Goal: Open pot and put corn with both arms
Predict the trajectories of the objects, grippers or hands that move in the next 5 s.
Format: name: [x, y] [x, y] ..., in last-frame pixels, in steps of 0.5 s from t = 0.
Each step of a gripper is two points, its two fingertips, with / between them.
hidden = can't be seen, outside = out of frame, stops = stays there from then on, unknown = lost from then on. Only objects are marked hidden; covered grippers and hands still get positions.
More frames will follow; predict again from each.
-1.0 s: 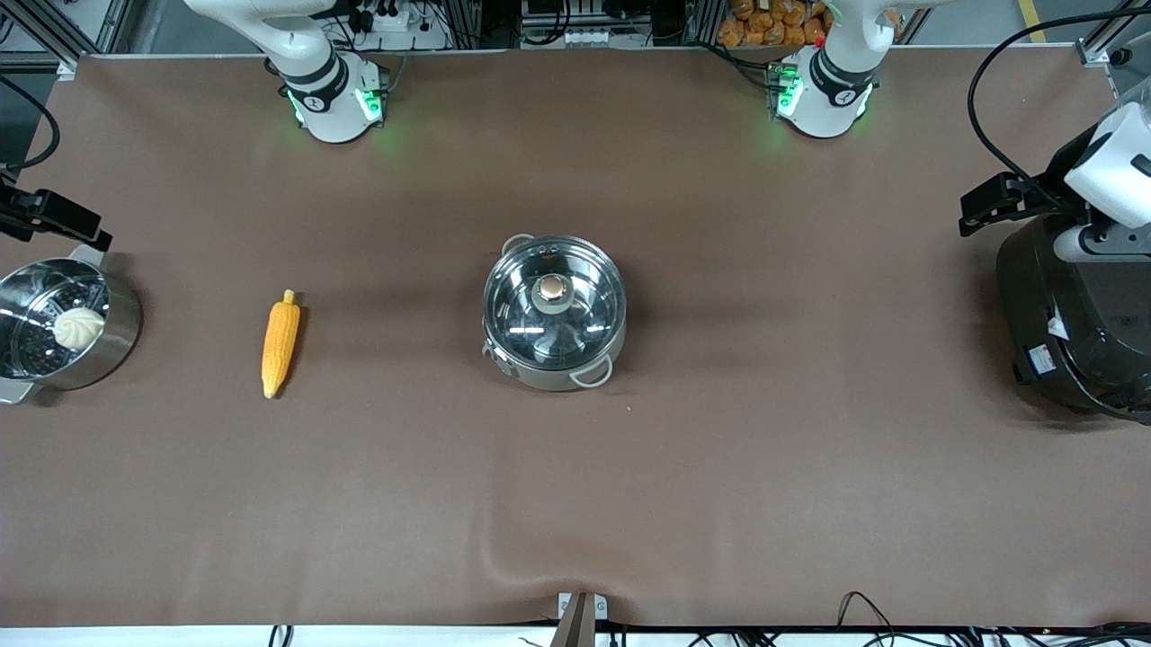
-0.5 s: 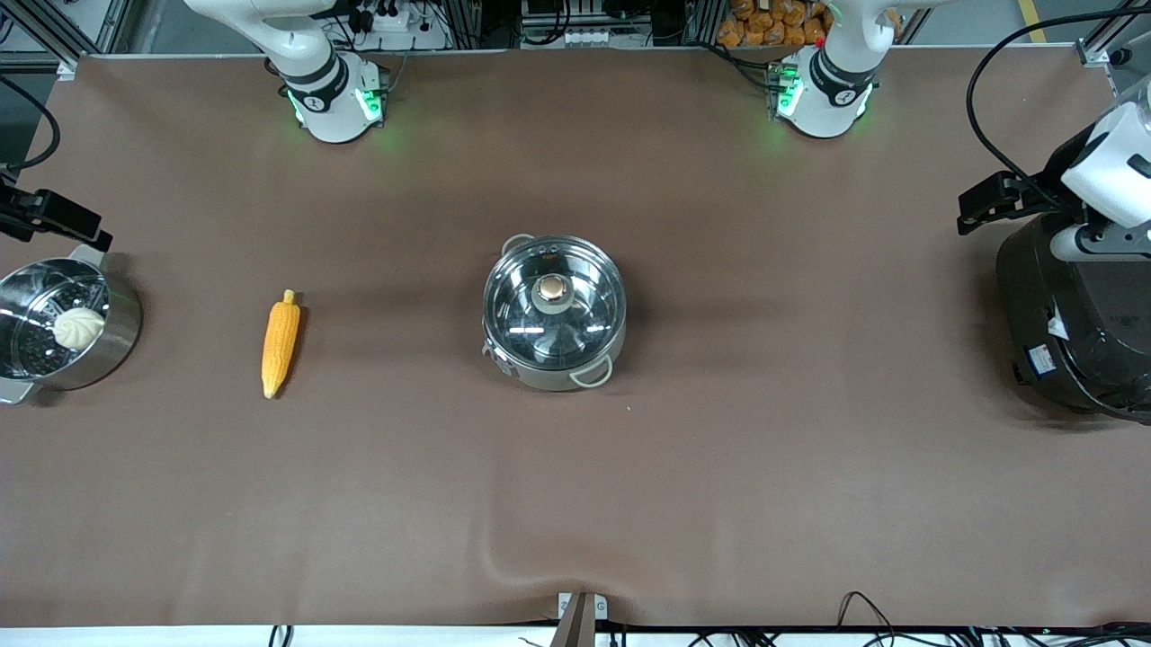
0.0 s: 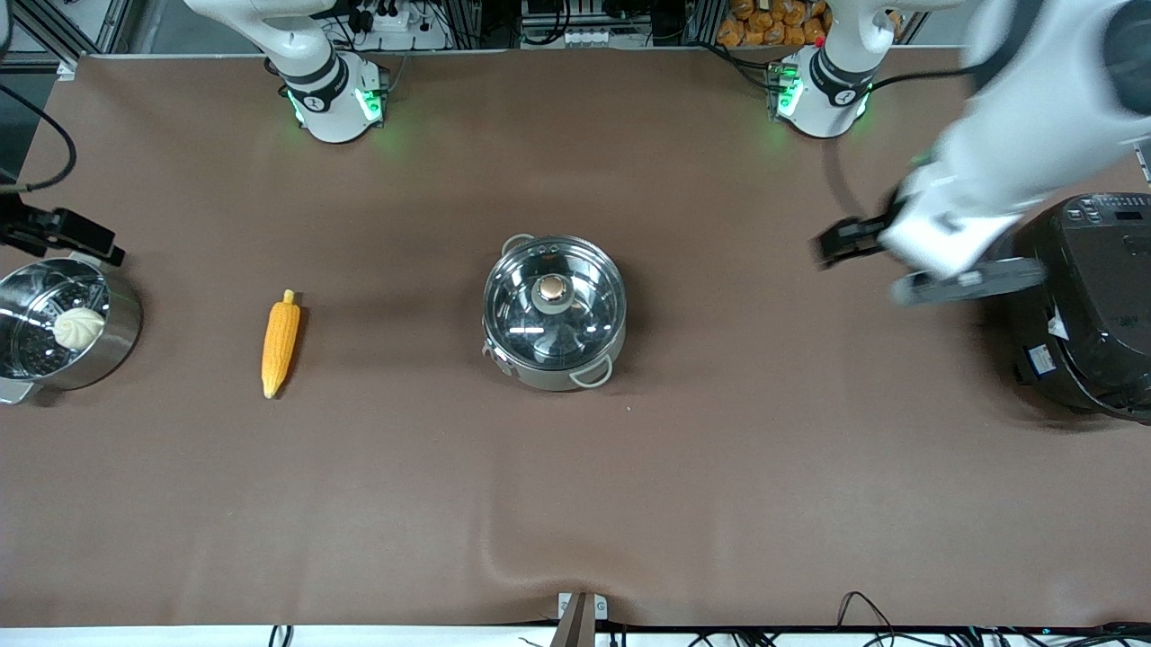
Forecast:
yellow corn cob: [279, 343] [279, 343] [279, 343] [279, 343] [279, 343] [279, 343] [282, 345] [260, 344] [312, 329] [440, 303] [514, 297]
glass pot lid with knob: [554, 302] [554, 302] [554, 302] [554, 302] [554, 302] [554, 302] [562, 299] [638, 275] [775, 265] [845, 296] [846, 327]
robot's left gripper: [827, 263]/[896, 253] [619, 291]/[673, 263] [551, 302]/[592, 271] [543, 306]/[576, 280] [539, 309]/[569, 286] [541, 303]/[563, 286] [541, 301]/[563, 285] [594, 271]/[620, 252] [788, 257]/[821, 243] [862, 294]/[890, 286] [841, 319]/[865, 312]
robot's right gripper: [48, 251]/[118, 260] [121, 321]/[181, 328] [208, 362]/[259, 367] [227, 360]/[277, 360] [246, 355]/[293, 355] [256, 346]/[296, 346] [275, 347]/[296, 346] [254, 348]/[273, 348] [312, 328]/[333, 331] [453, 287]/[474, 294] [506, 301]/[525, 309]

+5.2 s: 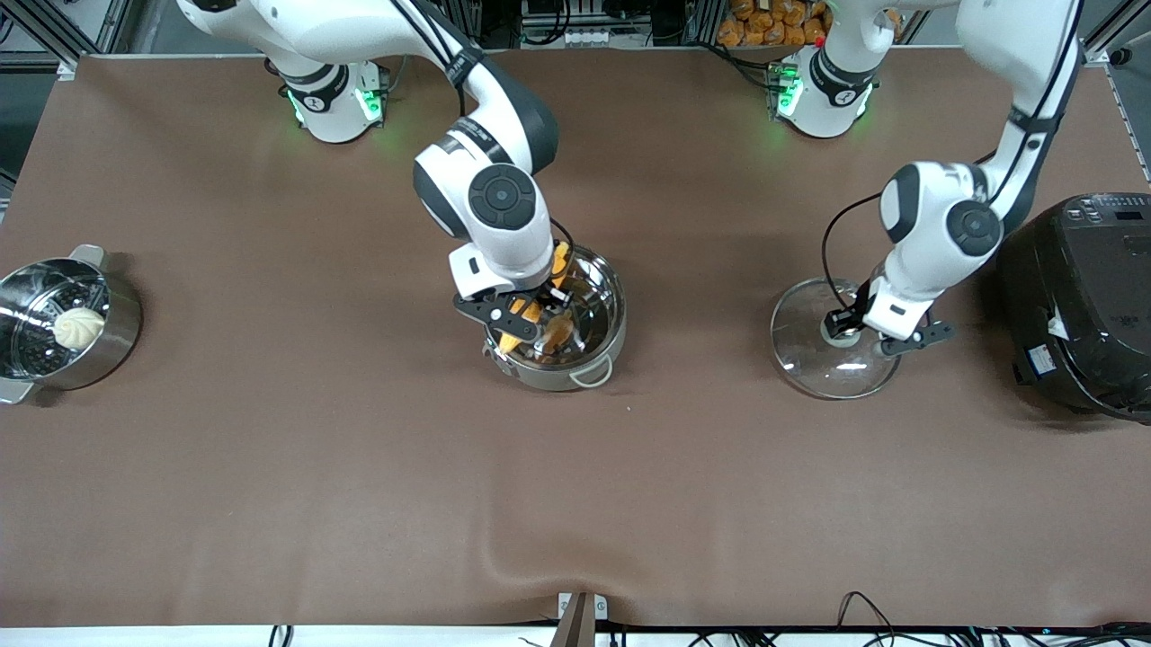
yellow corn cob: [534, 298] [541, 308] [550, 313] stops
robot's left gripper: [834, 333]/[857, 327] [832, 350]/[862, 340] [871, 357]/[920, 341] [927, 311]/[987, 295] [962, 270]/[1031, 254] [965, 241]/[1035, 227] stops
robot's right gripper: [523, 298]/[541, 306] [533, 309]/[550, 317] [518, 304]/[560, 325] [498, 310]/[542, 339] [281, 237]/[341, 263] [79, 214]/[150, 221] [52, 235]/[125, 239] [54, 231]/[127, 234] [69, 227]/[141, 229] [75, 219]/[146, 221] [79, 213]/[150, 215]

